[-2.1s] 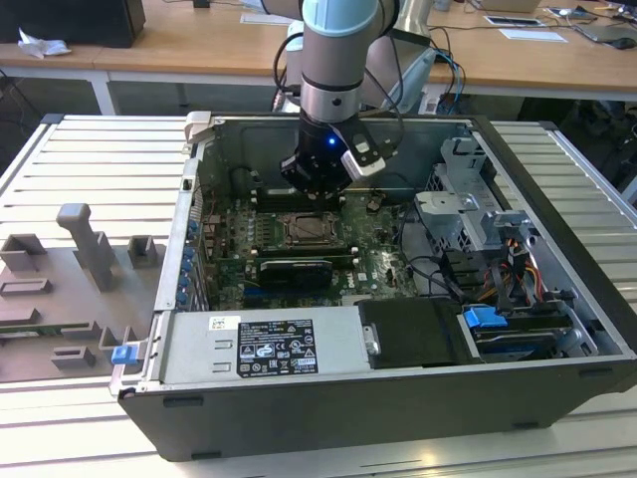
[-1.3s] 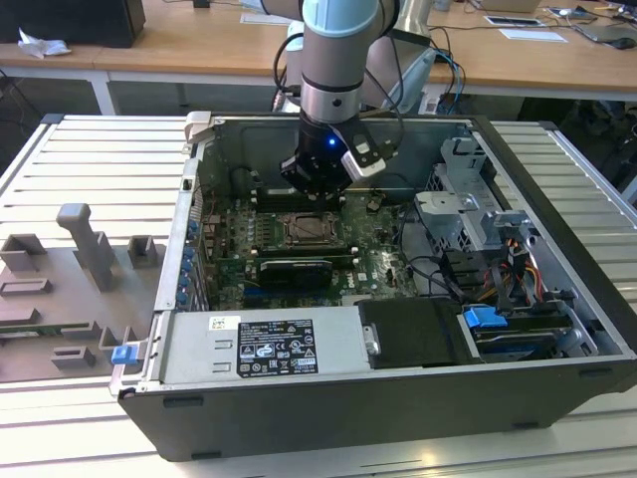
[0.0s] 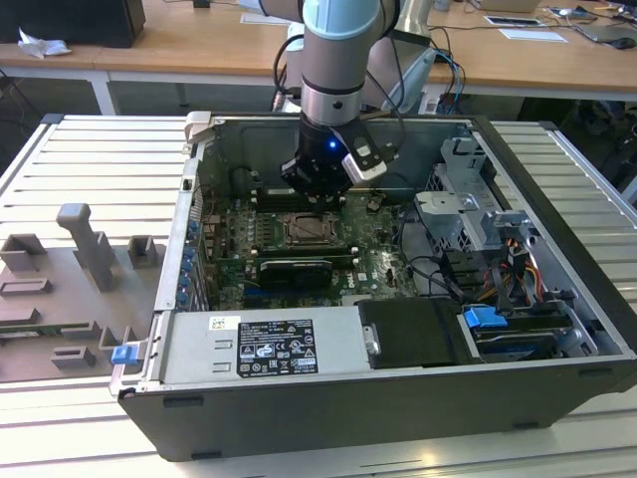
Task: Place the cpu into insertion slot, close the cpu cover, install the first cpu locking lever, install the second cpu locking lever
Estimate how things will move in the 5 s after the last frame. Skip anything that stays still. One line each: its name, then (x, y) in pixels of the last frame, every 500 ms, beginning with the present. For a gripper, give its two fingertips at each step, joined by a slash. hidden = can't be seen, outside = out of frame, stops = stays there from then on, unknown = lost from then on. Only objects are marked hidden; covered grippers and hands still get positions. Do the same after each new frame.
gripper: (320, 214)/(320, 214) (320, 213)/(320, 213) (321, 205)/(321, 205) (322, 201)/(321, 201) (322, 203)/(322, 203) (322, 206)/(322, 206) (323, 210)/(322, 210) stops

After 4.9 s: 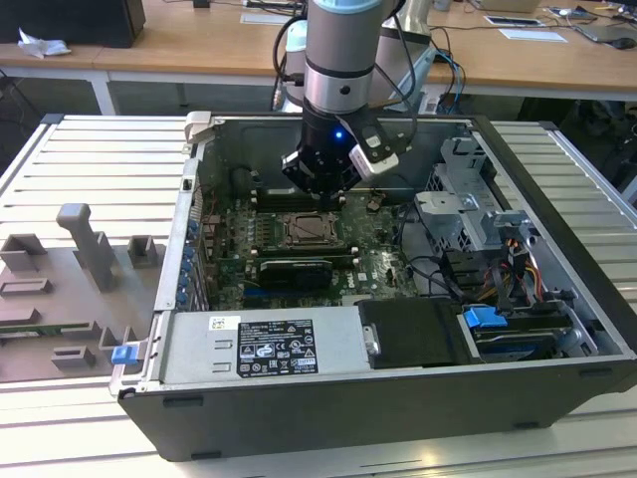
gripper: (324, 212)/(324, 212) (324, 213)/(324, 213) (325, 216)/(324, 216) (325, 215)/(325, 215) (325, 215)/(325, 215) (322, 227)/(322, 227) (319, 232)/(318, 232) (316, 234)/(315, 234) (305, 237)/(305, 237) (300, 242)/(300, 242) (298, 241)/(298, 241)

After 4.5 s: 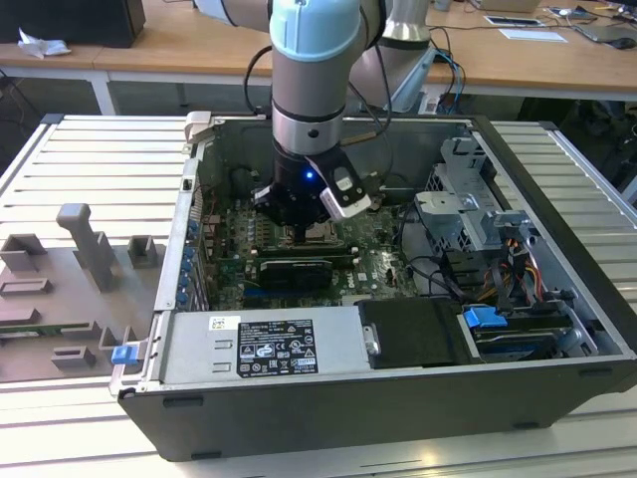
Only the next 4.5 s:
gripper: (300, 242)/(300, 242) (298, 241)/(298, 241) (295, 244)/(295, 244) (292, 245)/(292, 245) (291, 247)/(290, 247) (288, 248)/(287, 248) stops

